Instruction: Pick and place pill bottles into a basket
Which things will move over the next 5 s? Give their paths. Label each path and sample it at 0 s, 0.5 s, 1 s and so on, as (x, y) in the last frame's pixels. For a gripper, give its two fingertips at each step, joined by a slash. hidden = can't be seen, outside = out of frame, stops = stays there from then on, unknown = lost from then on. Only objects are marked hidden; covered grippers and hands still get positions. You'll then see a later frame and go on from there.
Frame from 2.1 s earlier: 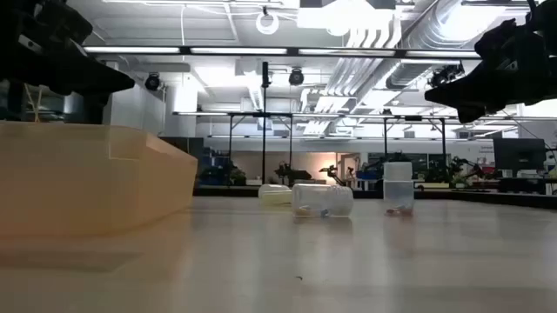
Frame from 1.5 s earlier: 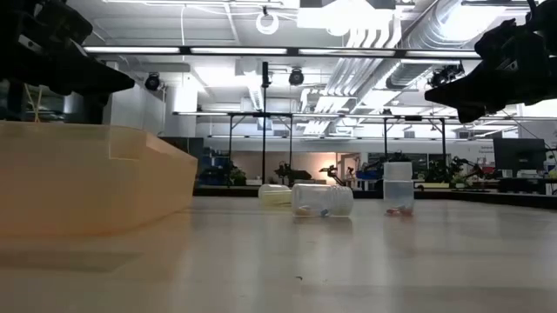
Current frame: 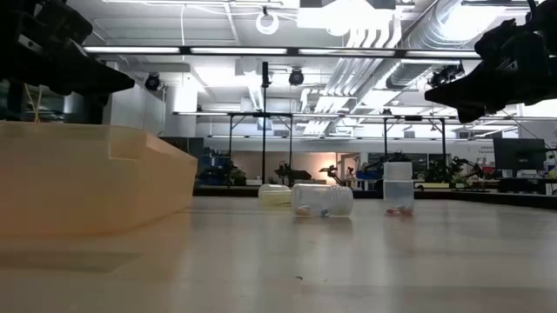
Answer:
clear bottle with orange and blue pills: (399, 189) (399, 189) (399, 189) (399, 189) (399, 189) (399, 189) (399, 189) (399, 189) (399, 189) (394, 185) (339, 113)
robot's left gripper: (134, 86)/(127, 80) (134, 86)/(127, 80) (134, 86)/(127, 80) (135, 84)/(127, 79) (136, 84)/(130, 79) (138, 80)/(132, 74) (142, 78)/(138, 73) stops
robot's right gripper: (426, 99)/(426, 99) (426, 99)/(426, 99) (426, 99)/(426, 99) (425, 98)/(425, 98) (424, 97)/(424, 97) (417, 70)/(408, 82) (400, 84)/(383, 96) (398, 142)/(380, 148) (398, 176)/(380, 177) (394, 181)/(382, 182) (341, 87)/(335, 92)

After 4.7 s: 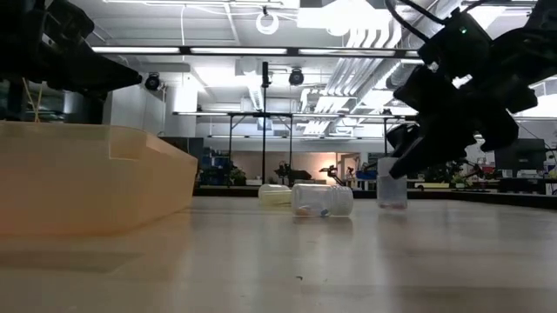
clear bottle with orange and blue pills: (392, 183) (304, 66) (198, 90) hidden hidden hidden hidden hidden hidden hidden hidden
wide clear pill bottle: (322, 201) (322, 201) (322, 201) (322, 201) (322, 201) (322, 201) (322, 201) (322, 201) (322, 201) (324, 200) (275, 174)
robot's left gripper: (142, 81)/(137, 76) (142, 81)/(137, 76) (141, 84)/(137, 79) (140, 90)/(135, 85) (140, 90)/(135, 85) (140, 90)/(135, 85) (140, 90)/(136, 85) (140, 91)/(135, 86) stops
robot's right gripper: (387, 175)/(379, 176) (303, 54)/(299, 60) (193, 79)/(194, 83) (161, 139)/(163, 141) (159, 149)/(161, 152) (155, 127)/(158, 132) (265, 88)/(256, 99) (348, 172)/(332, 176) (323, 171)/(311, 174) (304, 193)/(294, 193) (296, 205)/(289, 204)

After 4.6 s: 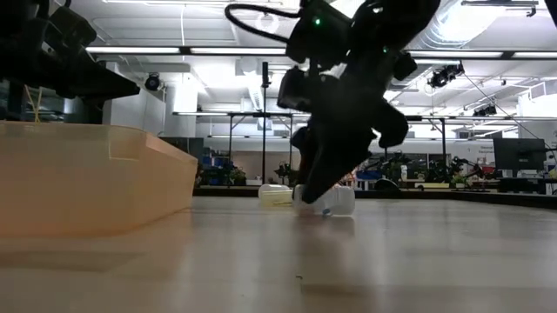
translucent orange basket: (87, 177) (87, 177) (87, 177) (87, 177) (86, 177) (80, 177) (72, 177) stops
wide clear pill bottle: (324, 200) (263, 168) (202, 136) (141, 103) (129, 118) (117, 130) hidden hidden hidden hidden hidden
robot's right gripper: (305, 203)/(296, 202) (280, 195)/(275, 194) (180, 43)/(182, 55) (120, 69)/(127, 82) (110, 103)/(119, 115) (79, 109)/(92, 123) (102, 82)/(115, 101) (250, 118)/(253, 120) (282, 154)/(277, 151) (294, 174)/(288, 169) (284, 185)/(279, 178)

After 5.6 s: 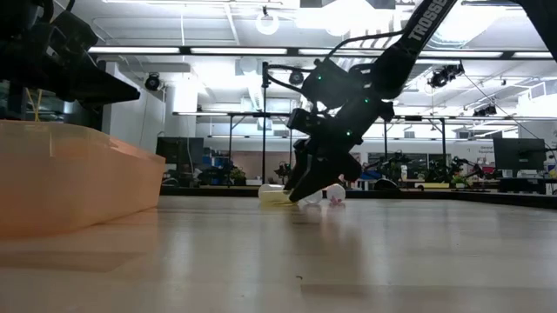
yellow pill bottle: (280, 197) (280, 197) (280, 197) (274, 178) (235, 106) (185, 79) (150, 108) (135, 117) (136, 122) stops
robot's right gripper: (291, 200)/(284, 192) (295, 201)/(290, 194) (294, 199)/(290, 196) (289, 190)/(287, 187) (251, 111)/(247, 103) (208, 77)/(203, 65) (168, 101)/(160, 88) (150, 111)/(138, 96) (154, 115)/(141, 101) (152, 115)/(139, 101) (156, 118)/(139, 100)

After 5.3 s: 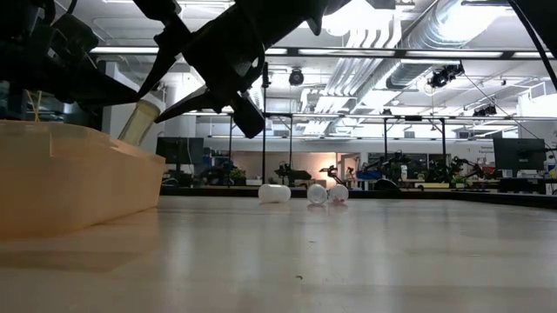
clear bottle with pink pills: (339, 194) (339, 194) (339, 194) (339, 194) (339, 194) (339, 194) (339, 194) (344, 195) (350, 194) (353, 194) (356, 194)
robot's right gripper: (157, 118)/(140, 100) (159, 120)/(136, 96) (192, 88)/(185, 75) (247, 71)/(247, 71) (313, 106)/(314, 107) (325, 148)/(340, 152) (327, 175)/(345, 178) (327, 193)/(346, 195) (329, 188)/(348, 190) (343, 176)/(362, 176) (350, 189)/(370, 188)

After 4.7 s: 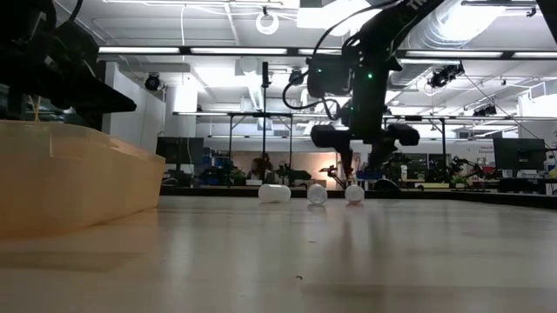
clear bottle with pink pills: (354, 194) (358, 195) (358, 195) (358, 194) (359, 194) (354, 191) (303, 155) (241, 112) (178, 68) (172, 50) (166, 31)
robot's left gripper: (135, 109)/(132, 104) (135, 108)/(131, 104) (135, 108)/(131, 104) (135, 108)/(131, 104) (135, 108)/(131, 104) (135, 108)/(131, 104) (135, 108)/(132, 104) (136, 108)/(132, 104) (136, 106)/(133, 102) (128, 53)/(113, 38) (143, 40)/(118, 10)
robot's right gripper: (350, 177)/(370, 176) (347, 196)/(367, 196) (346, 202)/(366, 201) (351, 202)/(366, 201) (351, 203)/(364, 203) (346, 200)/(358, 199) (294, 159)/(305, 160) (206, 78)/(216, 86) (157, 40)/(168, 52) (140, 8)/(151, 19) outside/(156, 9)

